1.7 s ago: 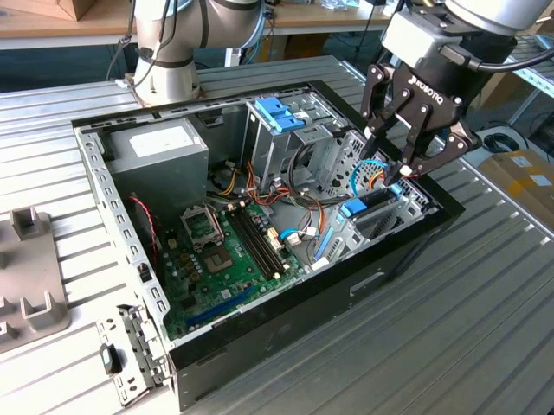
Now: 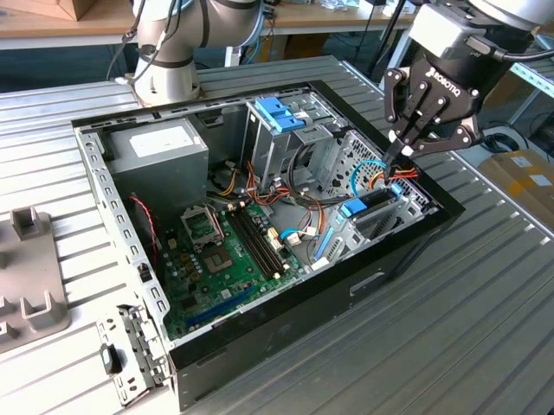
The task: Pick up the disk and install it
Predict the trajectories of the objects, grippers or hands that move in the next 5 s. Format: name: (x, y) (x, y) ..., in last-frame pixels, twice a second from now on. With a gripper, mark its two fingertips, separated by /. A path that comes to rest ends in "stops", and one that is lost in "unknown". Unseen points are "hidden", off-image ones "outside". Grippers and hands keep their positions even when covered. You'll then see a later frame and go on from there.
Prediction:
gripper: (391, 160)/(391, 160) (399, 158)/(399, 158) (408, 155)/(408, 156) (412, 155)/(412, 155) (412, 155)/(412, 155) (412, 155)/(412, 155) (413, 155)/(413, 155) (417, 154)/(417, 154) (420, 154)/(420, 154) (422, 156)/(422, 156) (424, 158)/(424, 158)

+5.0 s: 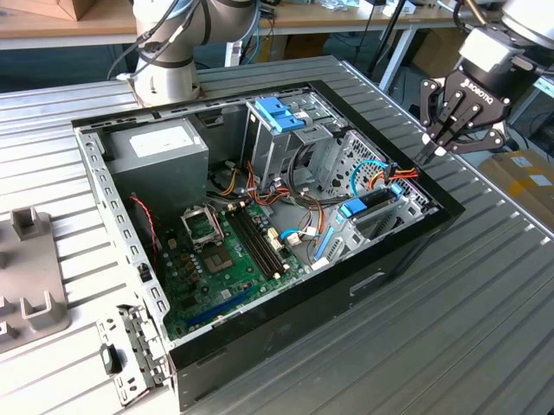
gripper: (424, 158)/(424, 158) (426, 159)/(426, 159) (427, 160)/(427, 160) (428, 161)/(428, 161) (429, 160)/(429, 161) (432, 160)/(432, 160) (428, 156)/(436, 163) (423, 151)/(442, 167) (423, 151)/(442, 168) (422, 155)/(441, 172) (421, 156)/(441, 173)

